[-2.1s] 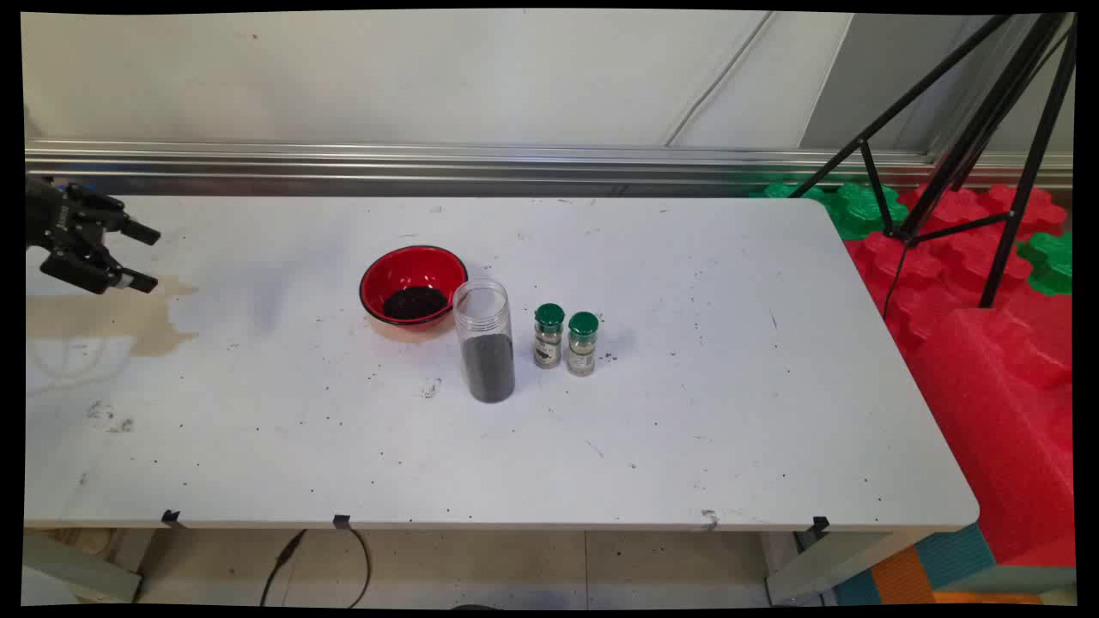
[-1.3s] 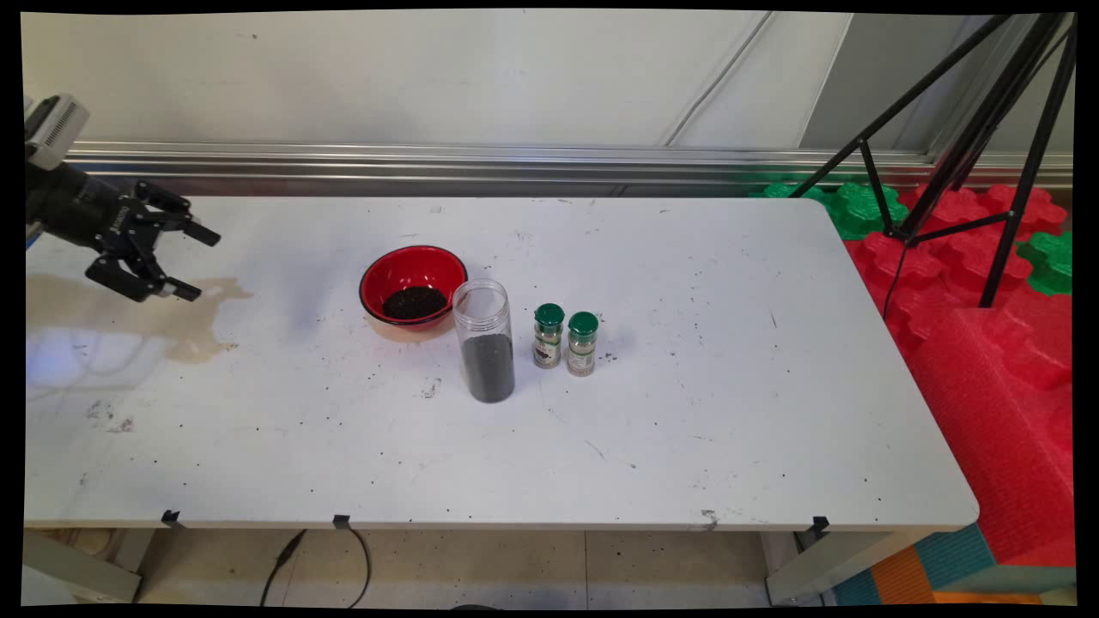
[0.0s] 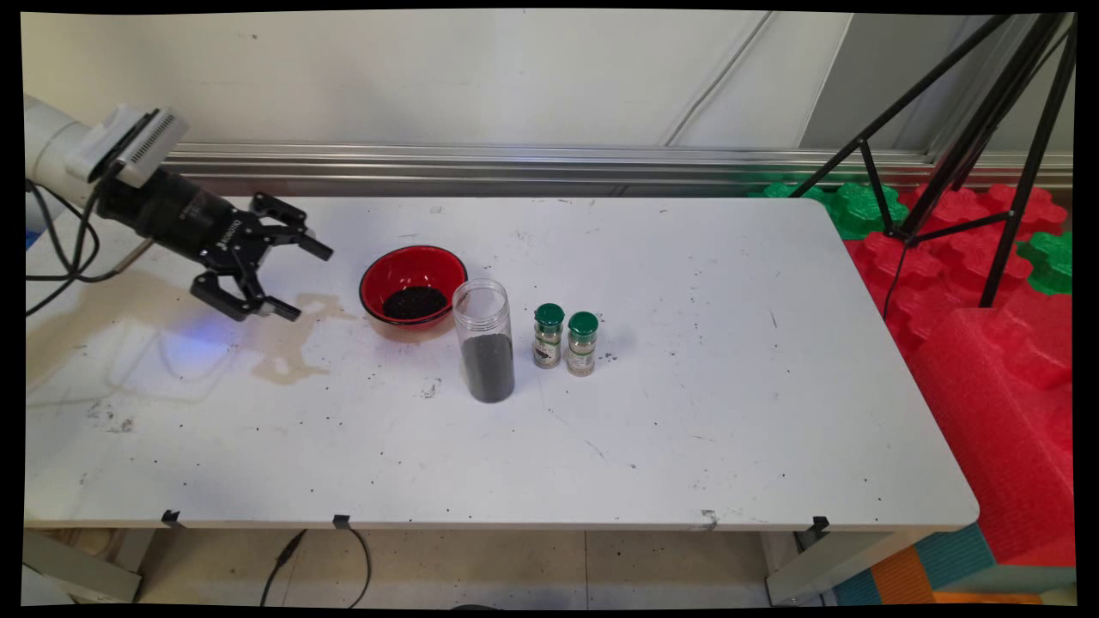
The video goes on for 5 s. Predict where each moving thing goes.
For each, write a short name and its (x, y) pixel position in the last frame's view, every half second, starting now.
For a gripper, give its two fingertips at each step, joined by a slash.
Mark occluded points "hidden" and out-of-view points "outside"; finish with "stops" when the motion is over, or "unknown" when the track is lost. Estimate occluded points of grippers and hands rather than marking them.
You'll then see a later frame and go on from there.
clear jar of black granules: (486, 342) (486, 342) (486, 342) (486, 342) (486, 342) (489, 340) (493, 337) (496, 335) (496, 336) (495, 325) (486, 288)
robot gripper: (330, 256)/(299, 316) (381, 260)/(349, 323) (431, 268)/(400, 332) (465, 279)/(439, 344) (491, 292)/(471, 353) (500, 299)/(486, 356) (507, 304)/(499, 358) (513, 310)/(511, 360) (513, 312)/(512, 360) (512, 300)/(510, 348) (503, 261)/(501, 309)

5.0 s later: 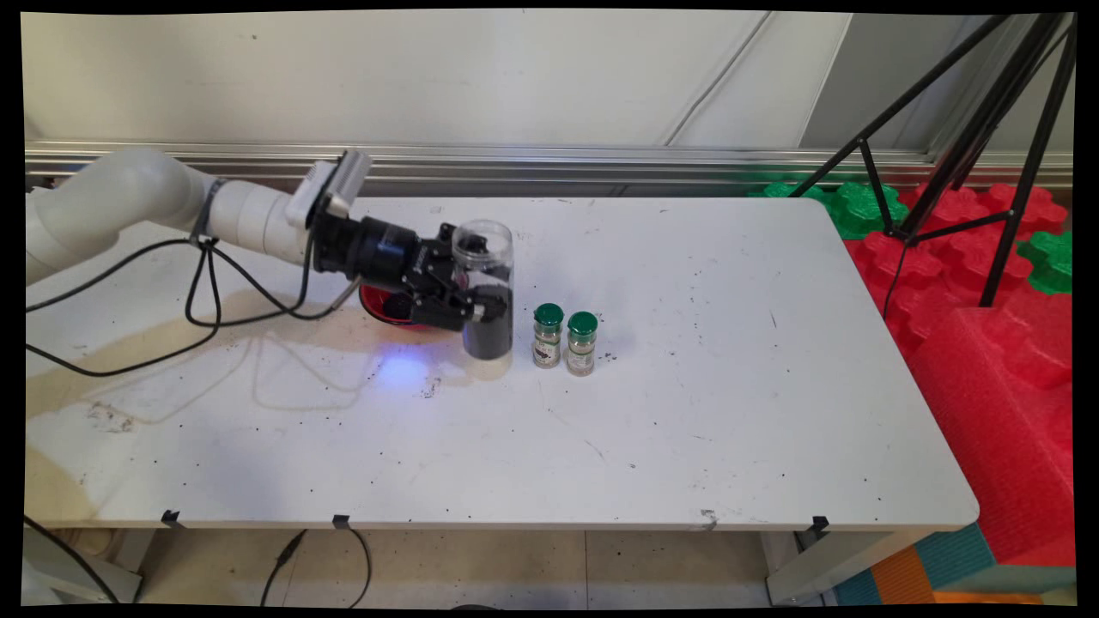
clear jar of black granules: (486, 288) (467, 232) (446, 191) (425, 151) (411, 129) (405, 132) (402, 139) (401, 152) (401, 165) (400, 175) (400, 177)
robot gripper: (503, 261)/(501, 309) (481, 213)/(479, 254) (460, 169)/(459, 211) (439, 126)/(440, 169) (425, 105)/(427, 150) (423, 108)/(422, 155) (424, 119)/(422, 165) (424, 133)/(420, 176) (424, 148)/(417, 188) (424, 160)/(416, 196) (423, 164)/(419, 190)

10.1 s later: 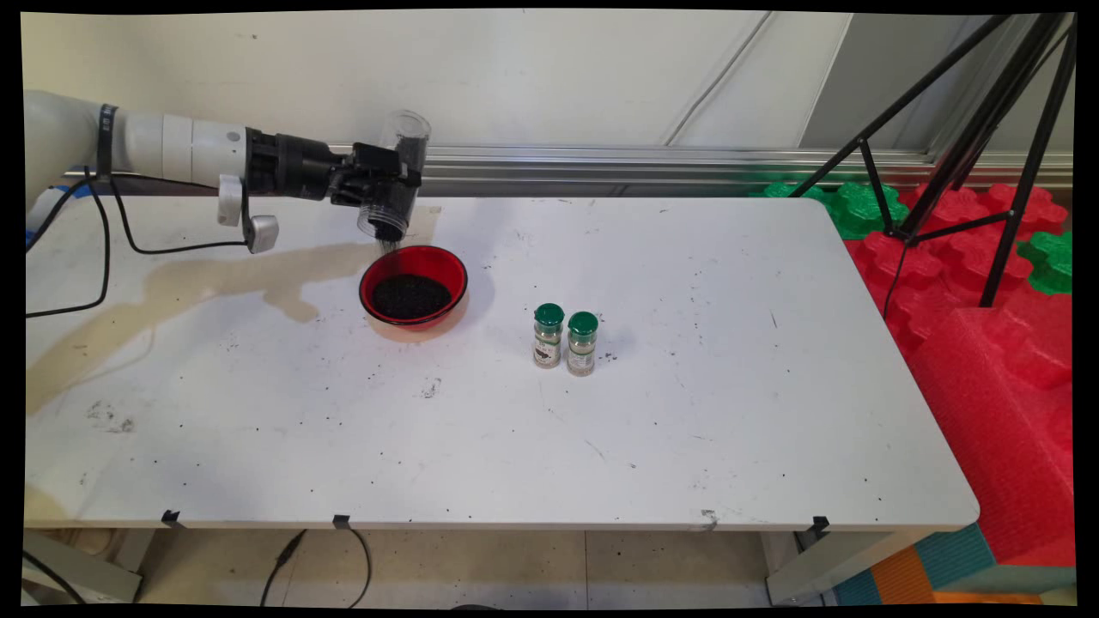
clear jar of black granules: (395, 177) (392, 176) (390, 175) (383, 163) (376, 151) (382, 145) (389, 145) (412, 193) (434, 240) (452, 285) (469, 330)
robot gripper: (416, 179)/(421, 179) (412, 185)/(419, 173) (407, 196)/(417, 163) (404, 189)/(413, 149) (400, 182)/(409, 136) (410, 149)/(410, 151) (422, 126)/(413, 171) (443, 173)/(433, 214) (463, 219)/(453, 258) (480, 265)/(471, 304) (494, 311)/(488, 350)

